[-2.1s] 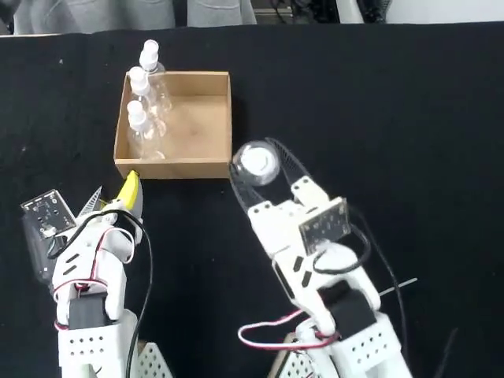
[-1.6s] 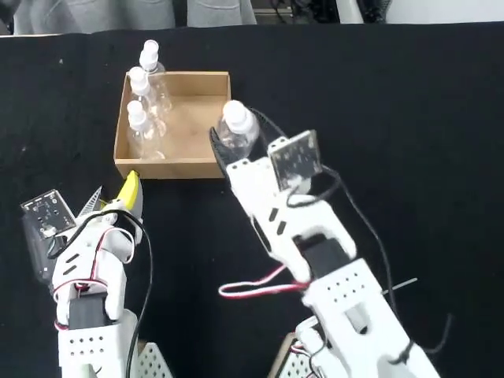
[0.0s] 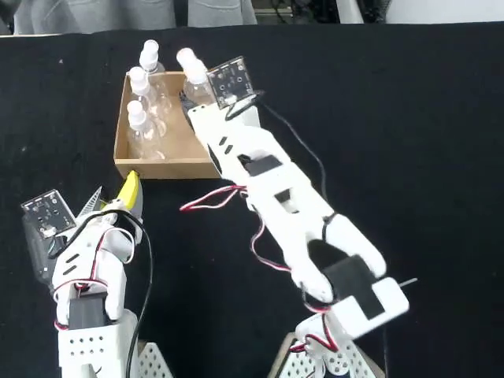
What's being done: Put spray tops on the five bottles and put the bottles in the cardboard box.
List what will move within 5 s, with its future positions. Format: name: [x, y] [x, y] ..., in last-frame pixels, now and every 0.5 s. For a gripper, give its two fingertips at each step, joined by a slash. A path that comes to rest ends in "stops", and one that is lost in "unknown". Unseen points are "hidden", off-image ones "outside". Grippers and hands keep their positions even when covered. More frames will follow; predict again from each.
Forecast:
clear bottle with white spray top: [197, 83] [189, 79] [186, 80] [193, 80] [202, 78] [204, 78] [207, 77] [209, 77] [209, 79] stops
right gripper: [181, 91]/[213, 79] [176, 88]/[206, 76] [172, 87]/[202, 76] [178, 88]/[208, 78] [187, 85]/[217, 76] [188, 84]/[219, 76] [191, 83]/[223, 76] [194, 86]/[227, 78] [196, 92]/[230, 83] [199, 98]/[233, 88] [206, 111]/[241, 99]

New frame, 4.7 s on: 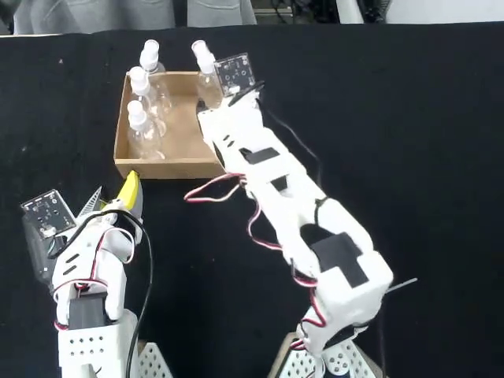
left gripper: [134, 172]/[102, 187] [134, 172]/[102, 187] [134, 172]/[102, 187] [134, 172]/[102, 187] [118, 172]/[86, 189] [81, 178]/[52, 201] [61, 191]/[33, 218] [56, 203]/[28, 230] [56, 211]/[25, 238] [61, 221]/[28, 242] [64, 229]/[31, 244]
right gripper: [200, 100]/[235, 90] [210, 118]/[246, 106] [219, 134]/[256, 120] [226, 146]/[266, 132] [229, 152]/[270, 137] [230, 155]/[270, 140] [230, 157]/[270, 142] [227, 160]/[267, 144] [222, 165]/[261, 148] stops

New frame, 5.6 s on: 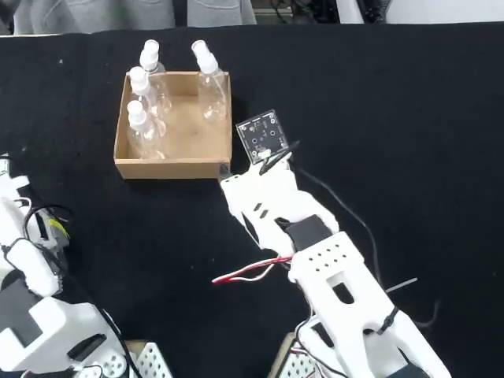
clear uncapped bottle: [49, 248] [53, 247] [73, 243] [106, 236] [150, 232] [186, 227] [205, 223] [212, 221] [217, 220] stops
left gripper: [68, 239]/[34, 246] [72, 240]/[39, 246] [93, 240]/[60, 239] [124, 238]/[93, 230] [163, 239]/[139, 220] [198, 240]/[177, 216] [218, 236]/[198, 211] [228, 230]/[205, 206] [228, 221]/[203, 198] [208, 211]/[181, 192] [181, 210]/[150, 198]
right gripper: [222, 165]/[261, 148] [222, 165]/[261, 148] [233, 158]/[273, 144] [259, 148]/[301, 138] [287, 139]/[332, 135] [317, 127]/[369, 135] [322, 126]/[376, 137] [322, 126]/[376, 137] [322, 126]/[376, 137] [322, 126]/[376, 137] [320, 130]/[373, 140]

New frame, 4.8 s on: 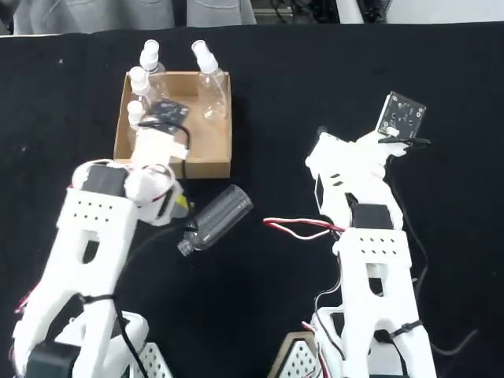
white spray top with tube: [367, 300] [367, 300] [367, 300] [367, 300] [367, 300] [367, 300] [367, 300] [367, 300] [358, 296] [350, 293] [334, 291]
left gripper: [190, 209]/[160, 193] [169, 213]/[136, 204] [148, 217]/[113, 216] [144, 220]/[109, 220] [145, 224]/[110, 224] [145, 224]/[110, 224] [145, 225]/[111, 225] stops
right gripper: [322, 126]/[376, 137] [316, 136]/[370, 144] [311, 145]/[364, 151] [309, 188]/[356, 185] [313, 227]/[352, 220] [327, 252]/[363, 250] [344, 259]/[375, 263] [361, 263]/[386, 272] [358, 265]/[380, 273] [354, 268]/[374, 274] [332, 260]/[351, 261]

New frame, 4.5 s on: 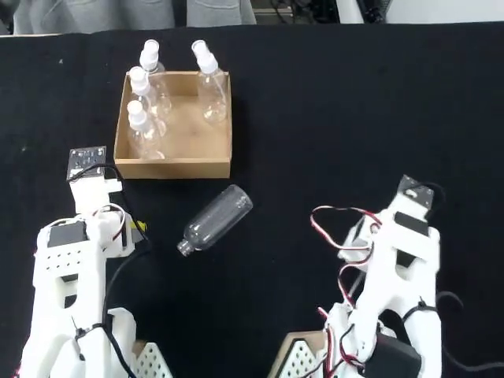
white spray top with tube: [350, 293] [334, 291] [319, 290] hidden hidden hidden hidden [277, 293] stops
left gripper: [146, 227]/[111, 227] [143, 228]/[109, 229] [142, 228]/[107, 230] [138, 228]/[104, 231] [133, 228]/[99, 233] [124, 227]/[91, 235] [109, 223]/[77, 234] [101, 222]/[70, 235] [96, 221]/[65, 235] stops
right gripper: [354, 268]/[374, 274] [332, 260]/[351, 261] [308, 254]/[326, 251] [278, 263]/[295, 255] [250, 275]/[266, 263] [235, 281]/[249, 265] [232, 264]/[245, 242] [236, 253]/[244, 226] [237, 244]/[241, 213] [232, 238]/[230, 206] [227, 234]/[221, 201]

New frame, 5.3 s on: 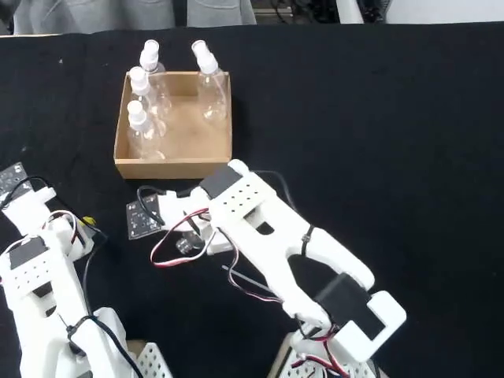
clear uncapped bottle: [216, 218] [216, 219] [216, 220] [216, 220] [216, 220] [216, 220] [215, 222] [215, 224] [221, 215] [232, 205] [247, 191]
right gripper: [226, 234]/[219, 201] [226, 234]/[219, 202] [225, 234]/[220, 202] [223, 235]/[219, 202] [222, 235]/[217, 202] [220, 236]/[215, 203] [218, 238]/[214, 205] [216, 240]/[213, 207] [221, 231]/[221, 198] [231, 222]/[235, 189] [244, 209]/[253, 175]

